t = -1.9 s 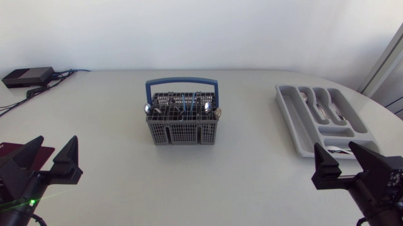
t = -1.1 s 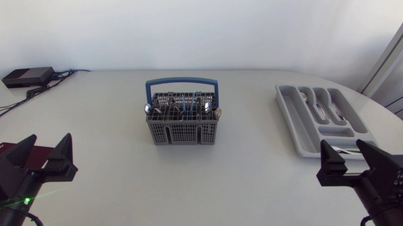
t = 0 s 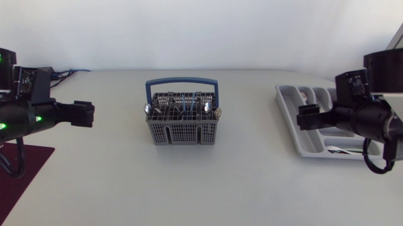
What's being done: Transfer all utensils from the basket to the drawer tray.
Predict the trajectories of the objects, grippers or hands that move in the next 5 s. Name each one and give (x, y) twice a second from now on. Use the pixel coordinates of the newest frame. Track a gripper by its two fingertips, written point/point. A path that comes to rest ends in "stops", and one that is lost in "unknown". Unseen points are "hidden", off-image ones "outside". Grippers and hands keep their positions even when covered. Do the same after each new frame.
small steel spoon: (214, 121) (214, 121) (214, 121) (214, 121) (213, 120) (212, 117) (223, 106) (278, 108) (319, 118) (340, 140) (349, 150)
robot's left gripper: (62, 105)/(96, 108) (100, 106)/(127, 109) (134, 97)/(152, 108) (145, 100)/(162, 114) (145, 100)/(163, 115) (147, 103)/(164, 118) (147, 105)/(164, 120) (147, 108)/(164, 124) (151, 111)/(168, 127) (151, 113)/(169, 129) (137, 108)/(155, 120)
robot's right gripper: (299, 113)/(335, 108) (250, 121)/(275, 116) (225, 119)/(246, 116) (218, 117)/(233, 115) (214, 116)/(219, 115) (212, 112)/(213, 112) (217, 94)/(217, 94) (269, 76)/(269, 76) (337, 118)/(337, 118) (354, 134)/(355, 134) (344, 143)/(351, 142)

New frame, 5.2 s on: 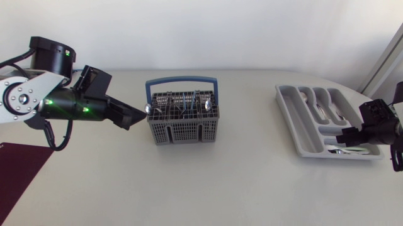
small steel spoon: (153, 118) (153, 118) (153, 118) (152, 114) (143, 90) (170, 106) (192, 133) (207, 176) (208, 179) (210, 180) (240, 165)
robot's left gripper: (130, 107)/(148, 116) (136, 105)/(150, 110) (146, 107)/(152, 109) (151, 108)/(152, 108) (139, 80)/(139, 80) (163, 81)/(163, 82) (193, 131)/(193, 131) (204, 175)/(204, 175) (205, 178)/(205, 178) (202, 166)/(203, 176) (166, 78)/(177, 89)
robot's right gripper: (342, 138)/(361, 135) (311, 126)/(338, 119) (284, 125)/(310, 116) (282, 127)/(307, 117) (281, 126)/(306, 116) (270, 130)/(294, 113) (234, 171)/(247, 137) (209, 201)/(213, 164) (203, 190)/(204, 177) (200, 189)/(200, 188) (230, 169)/(231, 169)

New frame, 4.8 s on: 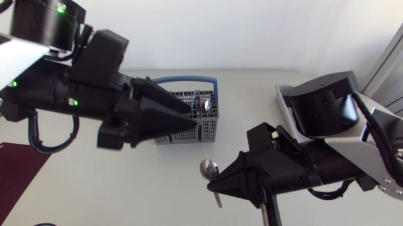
small steel spoon: (213, 182) (281, 145) (340, 134) (344, 144) (346, 149) hidden hidden hidden hidden hidden hidden
round-bowled steel spoon: hidden (163, 118) (163, 118) (163, 118) (163, 118) (163, 118) (163, 118) (163, 118) (163, 118) (164, 118) (162, 108)
robot's left gripper: (191, 109)/(196, 127) (154, 80)/(169, 91) (151, 88)/(165, 101) (151, 95)/(165, 111) (154, 102)/(162, 125) (152, 97)/(154, 121) (158, 99)/(155, 121) (162, 98)/(159, 111) (163, 99)/(159, 112) (164, 103)/(160, 116) (160, 93)/(157, 107)
robot's right gripper: (208, 189)/(208, 189) (280, 144)/(280, 144) (340, 136)/(340, 136) (349, 142)/(350, 142) (348, 150)/(368, 133) (297, 146)/(317, 121) (235, 142)/(254, 116) (211, 139)/(230, 115) (204, 138)/(223, 115) (201, 142)/(219, 118) (198, 144)/(216, 119)

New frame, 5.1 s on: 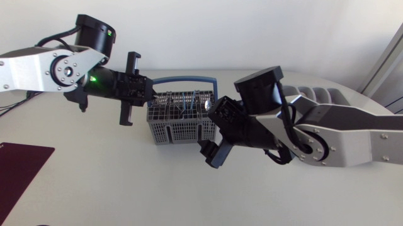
round-bowled steel spoon: (161, 106) (157, 95) (167, 104) (190, 116) (201, 126) (204, 133) (208, 140) (261, 139) (312, 138) (340, 140) (347, 141)
robot's left gripper: (158, 87)/(156, 102) (145, 76)/(145, 77) (152, 91)/(153, 91) (178, 108)/(178, 109) (189, 112)/(189, 112) (191, 114)/(192, 114) (192, 74)/(193, 74) (168, 62)/(168, 63) (168, 93)/(169, 93) (171, 109)/(171, 109) (159, 107)/(182, 122)
robot's right gripper: (198, 145)/(215, 120) (197, 139)/(216, 113) (201, 136)/(223, 107) (192, 131)/(211, 104) (195, 126)/(203, 113) (198, 121)/(200, 119) (203, 138)/(203, 138) (255, 136)/(255, 135) (306, 145)/(306, 145) (339, 141)/(339, 140) (347, 142)/(348, 139)

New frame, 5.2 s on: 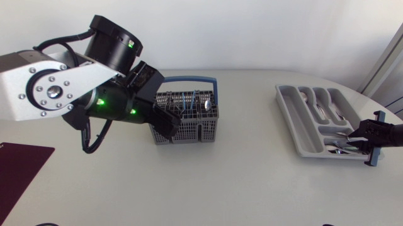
shiny steel teaspoon: (181, 119) (181, 119) hidden hidden hidden hidden hidden hidden (181, 99) (193, 105) (205, 111)
robot's left gripper: (160, 108)/(182, 124) (162, 109)/(184, 125) (171, 117)/(188, 135) (174, 111)/(188, 126) (179, 111)/(188, 119) (185, 109)/(188, 112) (185, 105)/(186, 105) (181, 79)/(181, 79) (184, 78)/(184, 78) (201, 73)/(201, 73) (204, 77)/(204, 77)
robot's right gripper: (346, 146)/(347, 139) (348, 141)/(354, 127) (311, 143)/(321, 125) (281, 149)/(291, 128) (267, 147)/(277, 127) (261, 152)/(271, 131) (255, 154)/(264, 133) (248, 155)/(257, 134) (235, 145)/(247, 122) (215, 123)/(230, 104) (203, 112)/(214, 100)

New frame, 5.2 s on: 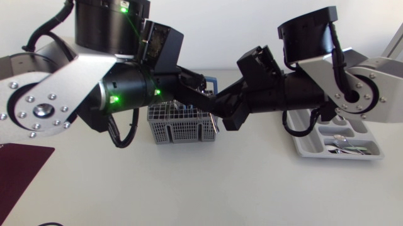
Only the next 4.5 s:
shiny steel teaspoon: (210, 113) (212, 117) (213, 121) (247, 127) (310, 135) (330, 138) (350, 141) (354, 144) stops
robot's left gripper: (204, 77)/(204, 77) (205, 78)/(205, 78) (196, 66)/(218, 75) (162, 41)/(192, 49) (167, 52)/(195, 62) (179, 66)/(206, 79) (183, 69)/(210, 82) stops
robot's right gripper: (203, 109)/(211, 101) (204, 109)/(205, 107) (203, 117)/(204, 117) (243, 131)/(243, 131) (303, 139)/(303, 138) (338, 142)/(338, 141) (346, 149)/(346, 144) (354, 147)/(356, 137) (350, 152)/(352, 145) (350, 152)/(350, 151)

